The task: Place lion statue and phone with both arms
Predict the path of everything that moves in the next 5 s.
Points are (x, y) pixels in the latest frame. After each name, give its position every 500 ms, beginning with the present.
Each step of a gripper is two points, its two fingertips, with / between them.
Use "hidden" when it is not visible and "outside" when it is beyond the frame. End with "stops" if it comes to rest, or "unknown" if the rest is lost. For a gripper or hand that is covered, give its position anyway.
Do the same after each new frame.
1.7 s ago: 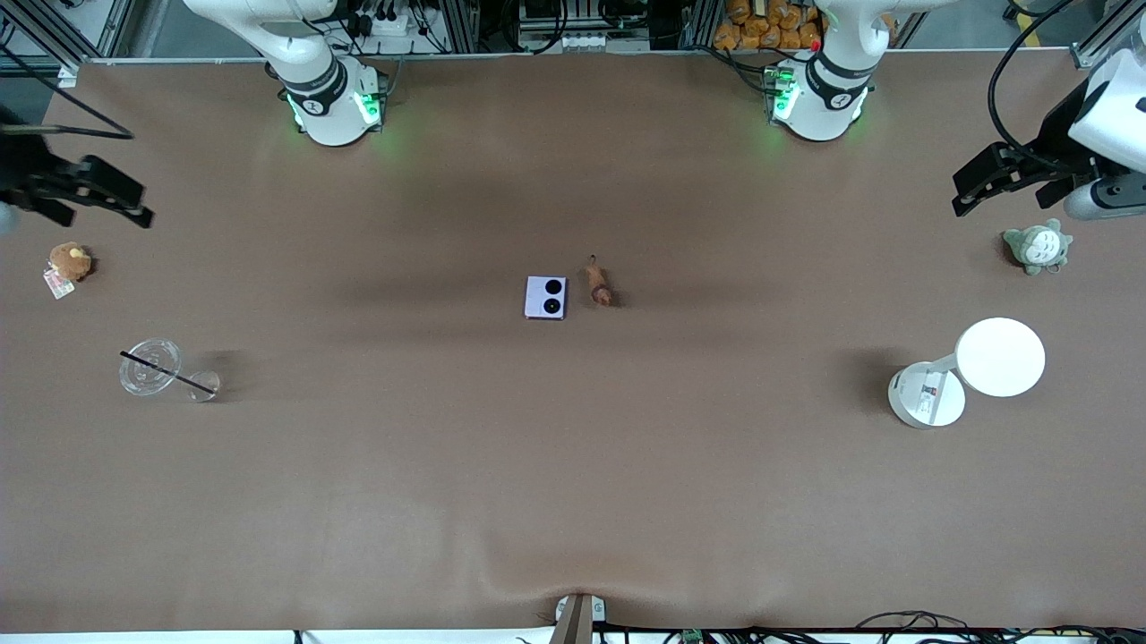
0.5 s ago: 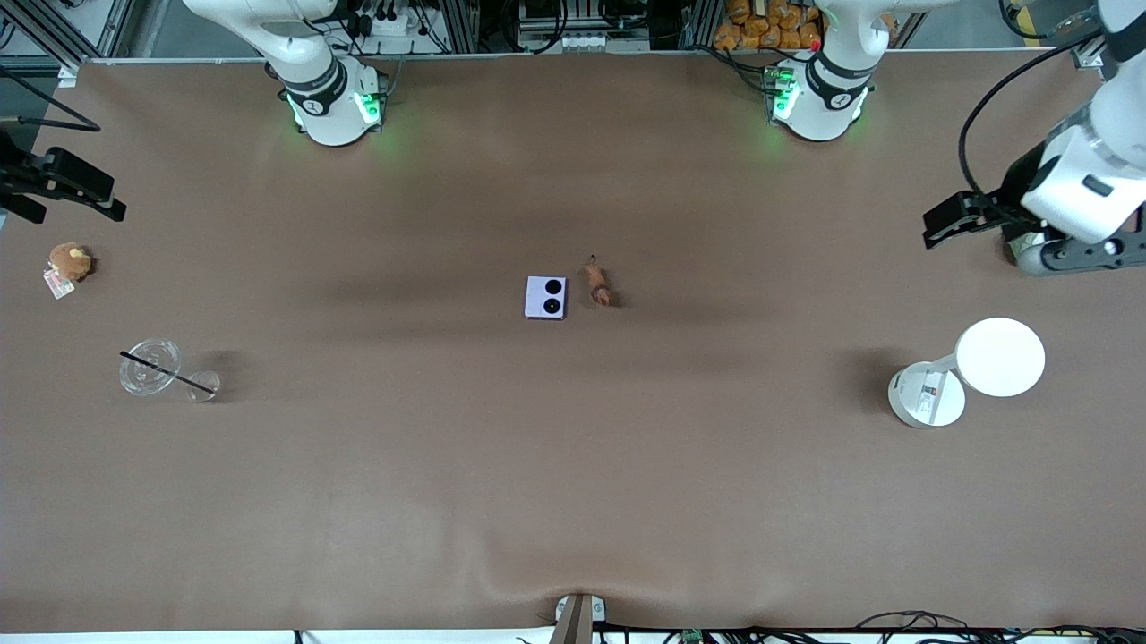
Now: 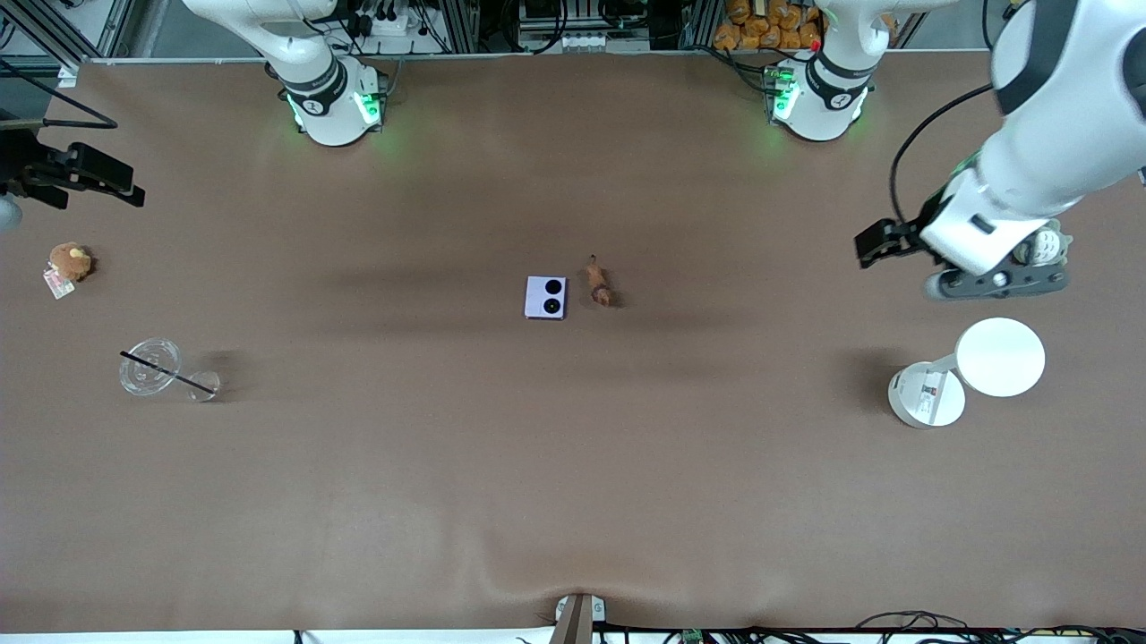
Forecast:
robot's left gripper: (864, 265)/(932, 260) (788, 289)/(848, 281) (689, 288)/(742, 272) (597, 296)/(641, 277) (580, 297)/(615, 282) (584, 299)/(614, 286) (584, 302)/(612, 290) (587, 301)/(609, 292) (596, 308)/(612, 301) (628, 337)/(646, 330) (684, 348)/(704, 343)
robot's right gripper: (71, 203)/(142, 200) (83, 222)/(151, 224) (96, 250)/(161, 254) (201, 262)/(266, 260) (315, 282)/(372, 276) (387, 314)/(441, 307) (440, 306)/(490, 303) (455, 298)/(504, 299) (469, 291)/(517, 292) (488, 287)/(536, 289) (522, 281)/(568, 282)

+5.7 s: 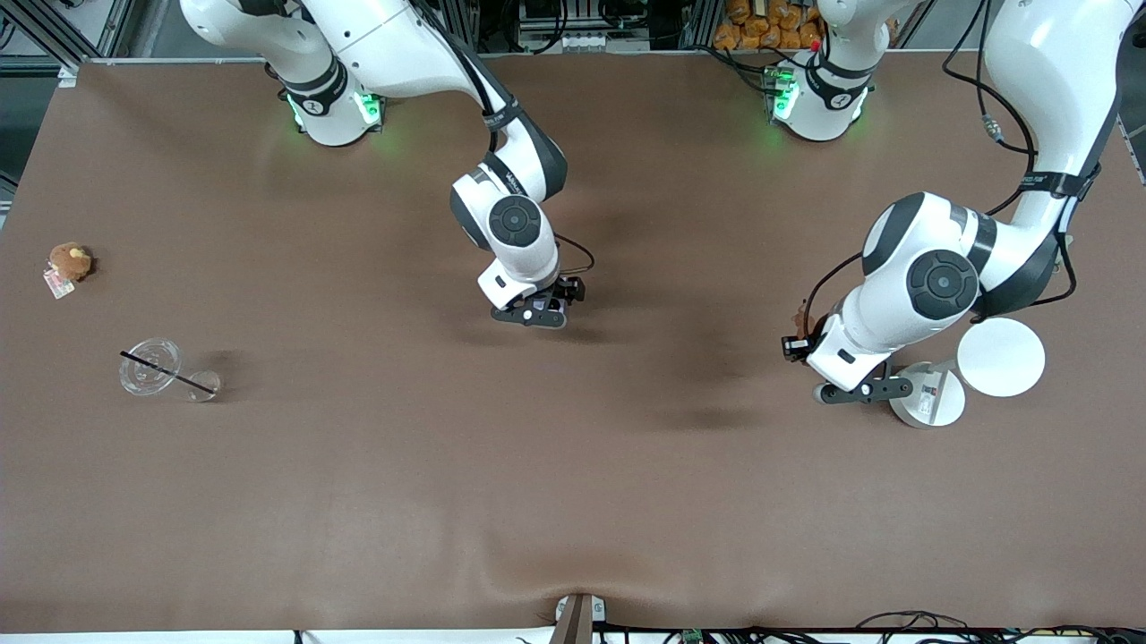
lavender folded phone: (546, 297) (546, 297) (546, 297) (546, 297) (545, 302) (452, 348) (304, 393) (270, 399) stops
brown lion statue: (804, 331) hidden hidden hidden (849, 386) stops
robot's left gripper: (794, 358)/(815, 356) (828, 368)/(848, 369) (831, 386)/(852, 389) (837, 395)/(858, 398) (829, 397)/(867, 403) (824, 397)/(876, 401) (874, 384)/(936, 382) (903, 362)/(973, 357) (936, 342)/(1007, 332) (947, 320)/(1016, 307) (995, 276)/(1068, 265)
robot's right gripper: (523, 296)/(567, 301) (522, 304)/(566, 309) (523, 303)/(567, 308) (524, 302)/(568, 306) (529, 303)/(566, 307) (444, 345)/(487, 352) (274, 402)/(319, 409) (243, 407)/(283, 408) (250, 403)/(289, 405) (242, 404)/(287, 407) (219, 419)/(268, 421)

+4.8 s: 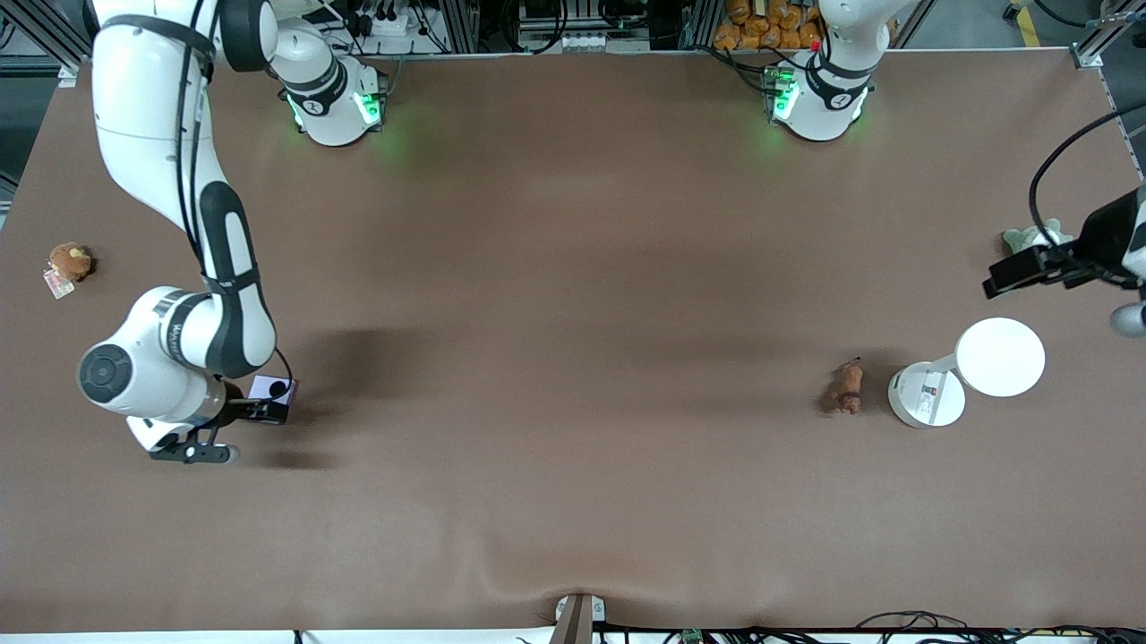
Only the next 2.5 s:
robot's left gripper: (990, 294)/(1062, 283) (986, 242)/(1058, 230) (961, 190)/(1032, 179) (964, 183)/(1037, 175) (970, 180)/(1045, 174) (972, 179)/(1049, 173)
robot's right gripper: (233, 416)/(280, 418) (174, 383)/(225, 384) (88, 312)/(155, 305) (56, 231)/(128, 233) (50, 212)/(124, 215) (48, 212)/(123, 215)

